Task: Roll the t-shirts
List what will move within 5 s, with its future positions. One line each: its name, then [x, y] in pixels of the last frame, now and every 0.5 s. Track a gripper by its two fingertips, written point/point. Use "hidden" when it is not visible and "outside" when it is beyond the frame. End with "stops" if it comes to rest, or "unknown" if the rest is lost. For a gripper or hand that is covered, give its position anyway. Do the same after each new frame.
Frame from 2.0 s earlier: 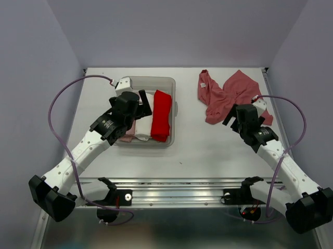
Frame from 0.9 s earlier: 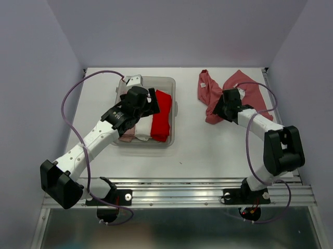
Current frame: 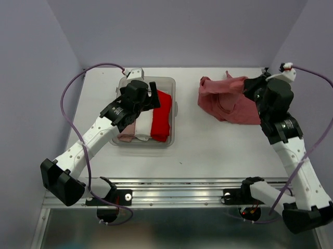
dusty red t-shirt: [231, 100] [234, 114] [235, 117] stops
clear plastic bin: [144, 111] [144, 111] [144, 111] [144, 111] [144, 111] [143, 111] [130, 101] [128, 99] [121, 91] [118, 87] [119, 89]
rolled pink printed t-shirt: [129, 117] [129, 117] [129, 117] [129, 117] [129, 117] [127, 115] [117, 101] [115, 99] [110, 91] [108, 86] [109, 86]
rolled white t-shirt: [145, 117] [145, 117] [145, 117] [145, 117] [145, 117] [143, 116] [130, 106] [127, 104] [120, 97] [118, 92] [119, 93]
rolled bright red t-shirt: [161, 116] [161, 116] [161, 116] [161, 116] [161, 116] [160, 116] [142, 112] [139, 110] [131, 102] [128, 98] [129, 100]
robot's left gripper: [139, 102]/[157, 99] [140, 104]/[158, 102] [123, 110]/[140, 105] [144, 122]/[161, 121] [184, 137]/[199, 141] [176, 138]/[191, 140] [151, 127]/[166, 126] [147, 120]/[161, 119] [136, 114]/[150, 112] [131, 110]/[145, 108] [144, 104]/[159, 104]
robot's right gripper: [248, 79]/[248, 79] [238, 115]/[248, 121] [207, 119]/[218, 122] [203, 117]/[216, 121] [230, 109]/[244, 119] [234, 111]/[248, 122] [233, 111]/[248, 122] [233, 111]/[247, 122] [230, 112]/[245, 123] [227, 114]/[242, 124] [214, 122]/[228, 126]

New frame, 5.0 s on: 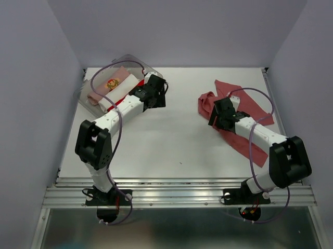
dusty red t-shirt: [235, 117] [235, 117] [235, 117] [220, 116] [218, 115] [217, 115] [214, 114] [188, 108] [213, 104] [216, 108] [216, 108]
robot's left gripper: [144, 104]/[159, 104] [148, 103]/[165, 102] [146, 107]/[162, 106] [129, 100]/[145, 95] [129, 98]/[145, 93] [128, 101]/[145, 97] [128, 103]/[144, 99] [126, 102]/[142, 97] [125, 97]/[140, 92] [167, 115]/[181, 114] [182, 123]/[194, 120]
robot's right gripper: [214, 122]/[228, 126] [208, 103]/[219, 105] [199, 101]/[199, 101] [184, 69]/[184, 69] [209, 68]/[211, 69] [176, 123]/[191, 117] [187, 117]/[187, 117] [174, 75]/[174, 75] [253, 92]/[257, 96] [229, 103]/[240, 111] [204, 109]/[214, 113]

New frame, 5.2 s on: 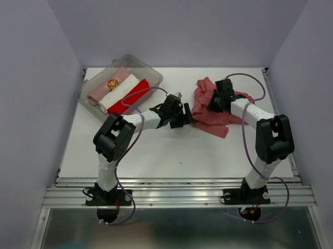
dusty red t-shirt: [216, 108] [216, 108] [215, 109] [211, 110] [208, 111] [208, 111] [208, 106] [209, 100] [196, 92] [186, 109] [187, 109]
robot's left gripper: [184, 126]/[195, 123] [187, 124]/[198, 121] [193, 122]/[193, 122] [184, 104]/[184, 104] [184, 105]/[184, 105] [183, 109]/[183, 109] [182, 110]/[182, 110] [184, 86]/[184, 86] [175, 80]/[175, 80] [167, 116]/[167, 116] [166, 114]/[166, 114]
robot's right gripper: [208, 107]/[210, 108] [205, 103]/[214, 107] [210, 103]/[210, 103] [209, 76]/[215, 78] [190, 102]/[197, 103] [196, 99]/[200, 100] [198, 101]/[198, 101] [218, 74]/[218, 74] [242, 69]/[242, 69] [213, 116]/[224, 121] [201, 110]/[209, 111]

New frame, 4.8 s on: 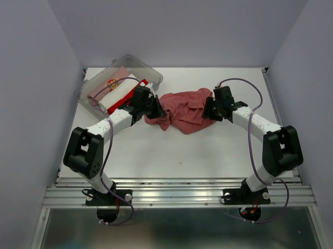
dusty red t-shirt: [186, 109] [187, 109] [194, 100] [197, 87] [188, 114] [188, 115] [187, 116] [187, 116] [188, 116] [188, 115] [193, 113]
robot's left gripper: [166, 115]/[166, 115] [166, 114]/[166, 114] [166, 88]/[166, 88] [161, 53]/[161, 53] [168, 72]/[182, 71] [150, 97]/[160, 95] [149, 140]/[160, 134] [150, 138]/[158, 132] [155, 129]/[155, 129] [146, 115]/[146, 115] [147, 113]/[147, 113]
robot's right gripper: [203, 116]/[210, 117] [203, 110]/[203, 110] [233, 71]/[233, 71] [276, 71]/[276, 71] [243, 133]/[249, 139] [232, 127]/[241, 134] [227, 125]/[239, 134] [226, 124]/[238, 134] [224, 131]/[235, 140] [230, 130]/[237, 136] [233, 130]/[233, 130]

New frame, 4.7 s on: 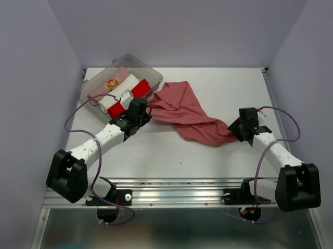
dusty red t-shirt: [189, 115] [195, 112] [210, 96] [210, 101] [204, 112] [204, 113] [201, 114] [199, 111] [197, 114] [198, 116] [199, 118]
robot's left gripper: [147, 116]/[147, 116] [149, 104]/[149, 104] [165, 51]/[165, 51] [154, 84]/[154, 84] [152, 120]/[152, 120] [143, 114]/[143, 114] [139, 113]/[139, 113] [141, 113]/[141, 113] [139, 127]/[141, 126] [133, 141]/[144, 135] [138, 142]/[147, 136]
robot's right gripper: [231, 128]/[236, 133] [242, 115]/[242, 115] [277, 49]/[277, 49] [264, 110]/[265, 111] [243, 134]/[252, 147] [235, 142]/[243, 156] [233, 147]/[237, 156] [241, 138]/[241, 138] [246, 134]/[246, 134] [240, 150]/[240, 150] [239, 149]/[239, 149]

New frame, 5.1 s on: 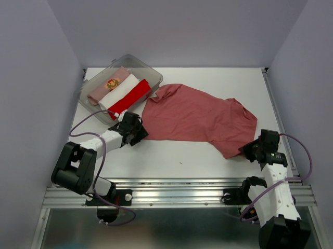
dusty red t-shirt: [199, 118] [199, 118] [206, 110] [207, 105] [207, 102] [204, 117] [203, 125] [201, 133] [202, 133] [203, 130] [204, 130]
robot's left gripper: [140, 140]/[147, 135] [146, 135]/[146, 135] [144, 105]/[144, 105] [129, 68]/[129, 68] [97, 54]/[97, 54] [70, 53]/[70, 53] [135, 52]/[135, 52] [164, 75]/[164, 75] [170, 67]/[170, 67] [173, 68]/[173, 68] [175, 67]/[175, 67]
robot's right gripper: [239, 149]/[239, 149] [239, 148]/[239, 148] [252, 125]/[252, 125] [296, 65]/[296, 65] outside outside [308, 77]/[308, 77] [269, 107]/[269, 107] [266, 99]/[266, 99] [273, 94]/[273, 94] [272, 98]/[272, 98]

